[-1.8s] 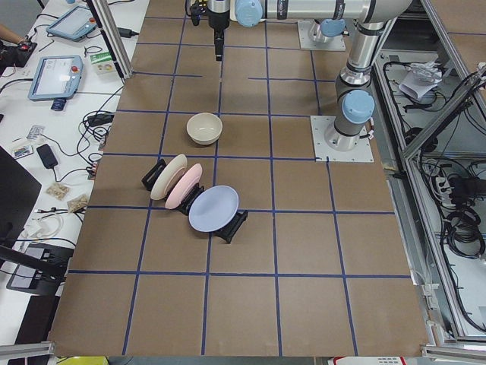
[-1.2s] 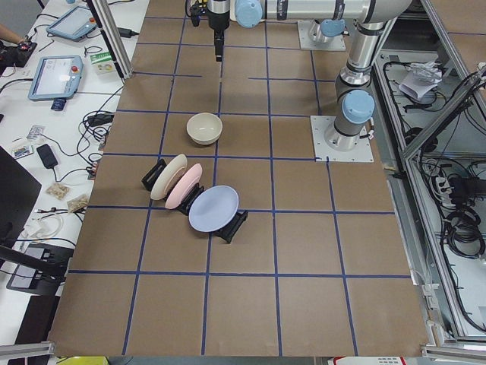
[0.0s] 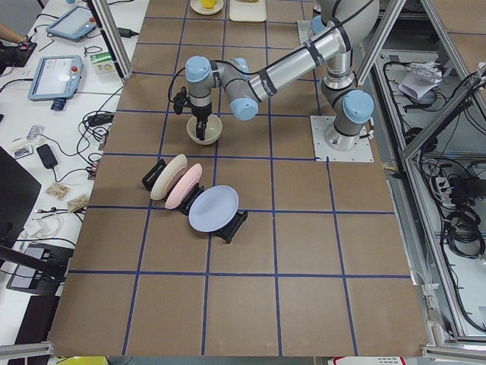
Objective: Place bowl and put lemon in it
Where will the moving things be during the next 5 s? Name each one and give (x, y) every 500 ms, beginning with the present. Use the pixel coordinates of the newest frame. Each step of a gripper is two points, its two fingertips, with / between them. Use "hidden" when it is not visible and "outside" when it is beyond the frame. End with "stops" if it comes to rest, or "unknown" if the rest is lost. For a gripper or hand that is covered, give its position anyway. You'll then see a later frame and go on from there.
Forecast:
cream bowl: (204, 129) (203, 123) (201, 117) (199, 112) (206, 95) (214, 78) (219, 69) stops
yellow lemon: (208, 3) (208, 3) (208, 3) (208, 3) (208, 2) (208, 1) (208, 1) hidden hidden hidden (213, 52)
right gripper: (200, 141)/(201, 135) (199, 136)/(200, 131) (198, 132)/(198, 128) (197, 127)/(197, 124) (206, 109)/(206, 106) (215, 91)/(215, 88) (221, 82)/(221, 79) (217, 82)/(217, 78) (211, 79)/(211, 75) (215, 73)/(215, 68) (218, 66)/(218, 62)

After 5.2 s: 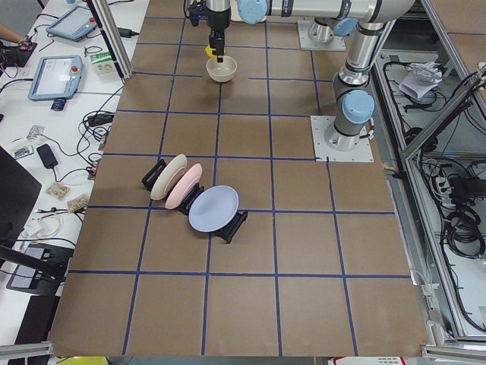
yellow lemon: (213, 52) (218, 59) (220, 64) (220, 67) stops
left gripper: (213, 55)/(213, 48) (217, 62)/(217, 55) (219, 67)/(219, 60) (218, 71)/(218, 63) (218, 73)/(218, 64) (217, 72)/(217, 63) (216, 71)/(216, 62) outside outside outside outside

